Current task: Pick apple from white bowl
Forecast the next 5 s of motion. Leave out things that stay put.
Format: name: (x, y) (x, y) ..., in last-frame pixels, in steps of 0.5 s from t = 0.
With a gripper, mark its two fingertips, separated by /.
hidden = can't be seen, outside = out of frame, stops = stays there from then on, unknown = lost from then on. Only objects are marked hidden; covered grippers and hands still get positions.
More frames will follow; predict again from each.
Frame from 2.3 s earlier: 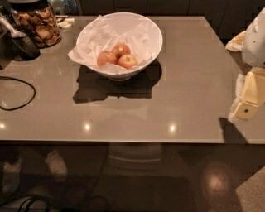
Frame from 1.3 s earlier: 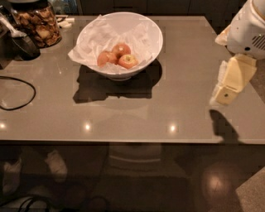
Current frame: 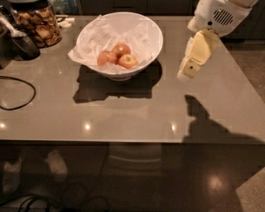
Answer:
robot gripper: (183, 80)/(188, 58) (167, 68)/(173, 46) (158, 63)/(164, 42) (149, 59)/(154, 37) (142, 55)/(148, 34) (142, 52)/(147, 33) (142, 50)/(147, 33) (138, 52)/(142, 35) (133, 55)/(136, 39) (128, 58)/(132, 43) (128, 61)/(131, 45)

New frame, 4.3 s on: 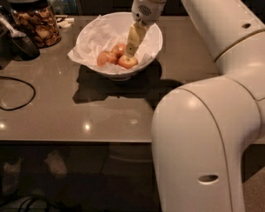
robot gripper: (129, 58)/(132, 42) (128, 60)/(132, 44) (127, 63)/(131, 47) (126, 65)/(130, 49) (126, 68)/(130, 51) (126, 69)/(130, 53) (126, 70)/(129, 54) (126, 70)/(129, 55) (126, 71)/(129, 56) stops

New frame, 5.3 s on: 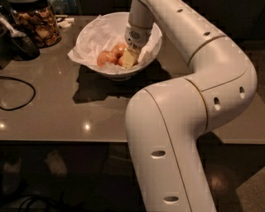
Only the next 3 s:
red-yellow apple: (128, 63) (127, 62) (130, 58) (131, 49) (131, 40) (131, 32) (134, 28)
robot gripper: (126, 71)/(130, 58) (126, 70)/(129, 57) (127, 67)/(131, 53) (129, 59)/(133, 46) (129, 51)/(133, 37) (131, 44)/(134, 29) (135, 41)/(139, 25)

